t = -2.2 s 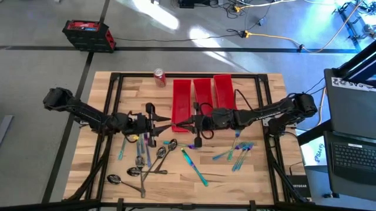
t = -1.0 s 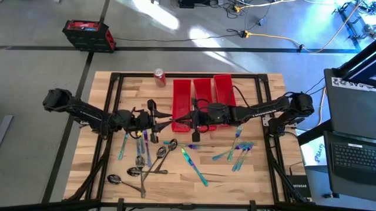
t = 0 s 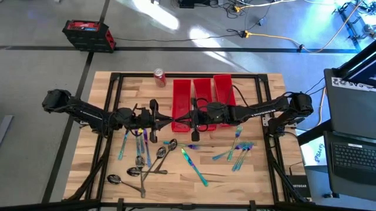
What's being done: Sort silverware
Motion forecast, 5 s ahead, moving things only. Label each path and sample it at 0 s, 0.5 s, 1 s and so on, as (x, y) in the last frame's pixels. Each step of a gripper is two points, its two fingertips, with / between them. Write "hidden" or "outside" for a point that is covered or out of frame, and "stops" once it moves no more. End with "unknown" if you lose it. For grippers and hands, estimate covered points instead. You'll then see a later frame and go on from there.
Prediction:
robot's right gripper: (175, 121)/(175, 121) (175, 120)/(175, 120) (175, 119)/(175, 119) (174, 119)/(174, 119) (175, 119)/(175, 119) (174, 118)/(174, 118) (174, 118)/(174, 118) (174, 118)/(174, 118) (174, 118)/(174, 118) (174, 120)/(174, 117) (178, 122)/(178, 113)

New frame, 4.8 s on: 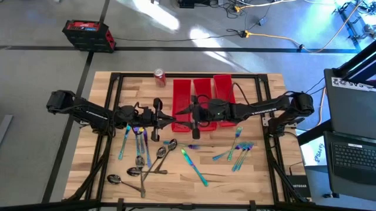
iridescent fork: (176, 120) (179, 118) (182, 110) (183, 108) (184, 109) (183, 109) (181, 111) (180, 115) stops
robot's left gripper: (176, 119)/(176, 119) (177, 118)/(177, 118) (181, 108)/(181, 108) (187, 108)/(187, 108) (189, 106)/(189, 106) (189, 108)/(189, 108) (185, 107)/(185, 107) (186, 104)/(186, 107) (186, 105)/(186, 108) (180, 115)/(180, 119) (173, 102)/(173, 106)
robot's right gripper: (175, 122)/(175, 115) (186, 122)/(186, 112) (201, 129)/(200, 120) (205, 132)/(205, 123) stops

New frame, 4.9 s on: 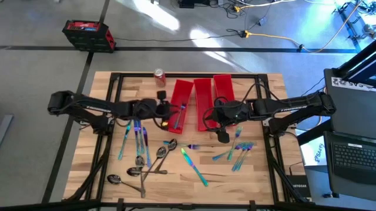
robot's left gripper: (178, 106)/(179, 109) (164, 109)/(165, 113) (166, 116)/(166, 119) (170, 120)/(170, 123) (176, 125)/(175, 129) (175, 127)/(175, 130) (175, 128)/(174, 132) (175, 128)/(174, 131) (170, 130)/(169, 134) (156, 126)/(155, 130) (151, 120)/(151, 124)

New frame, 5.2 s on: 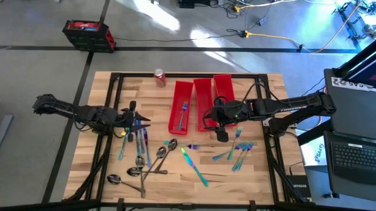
robot's left gripper: (151, 121)/(151, 124) (149, 122)/(149, 126) (148, 123)/(148, 126) (148, 123)/(148, 126) (148, 121)/(148, 124) (151, 132)/(150, 136) (151, 131)/(150, 135) (151, 147)/(150, 149) (161, 157)/(160, 159) (190, 162)/(189, 163) (211, 154)/(211, 155)
robot's right gripper: (204, 129)/(204, 119) (204, 129)/(204, 119) (204, 129)/(204, 119) (204, 129)/(203, 119) (201, 128)/(200, 119) (193, 135)/(192, 127) (192, 135)/(191, 128) (198, 162)/(196, 156) (215, 164)/(215, 157) (227, 154)/(228, 148) (234, 149)/(236, 143)

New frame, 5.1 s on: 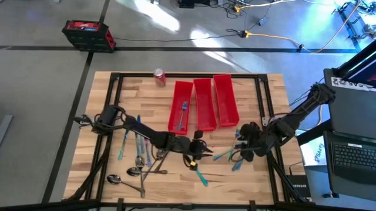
iridescent fork: (230, 151) (230, 151) (230, 151) (230, 151) (230, 151) (230, 151) (230, 151) (230, 151) (230, 152) (229, 155) (228, 162)
robot's left gripper: (213, 153)/(213, 155) (225, 150)/(225, 152) (224, 154)/(224, 157) (223, 154)/(223, 156) (220, 154)/(220, 156) (220, 156)/(220, 157) (220, 156)/(219, 158) (218, 156)/(218, 158) (215, 158)/(215, 160) (213, 163)/(213, 165) (210, 172)/(210, 173)
robot's right gripper: (236, 146)/(238, 141) (244, 143)/(248, 139) (235, 144)/(238, 139) (236, 141)/(238, 136) (236, 140)/(239, 135) (237, 140)/(240, 135) (237, 140)/(240, 135) (237, 140)/(240, 135) (234, 142)/(236, 136) (228, 147)/(230, 142) (231, 152)/(233, 147)

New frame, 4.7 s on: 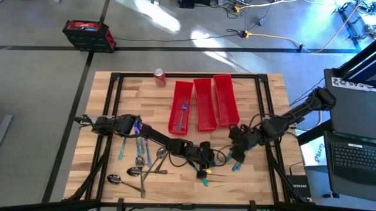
iridescent fork: (229, 156) (227, 165) stops
robot's left gripper: (212, 166)/(212, 168) (207, 175)/(207, 177) (207, 176)/(207, 178) (207, 176)/(207, 178) (209, 175)/(209, 177) stops
robot's right gripper: (230, 150)/(232, 144) (231, 151)/(234, 147) (234, 157)/(238, 153) (235, 160)/(240, 156) (235, 164)/(243, 157) (234, 165)/(242, 159) (233, 165)/(240, 160) (231, 166)/(238, 161) (230, 168)/(237, 163) (231, 167)/(237, 163) (233, 165)/(235, 164)

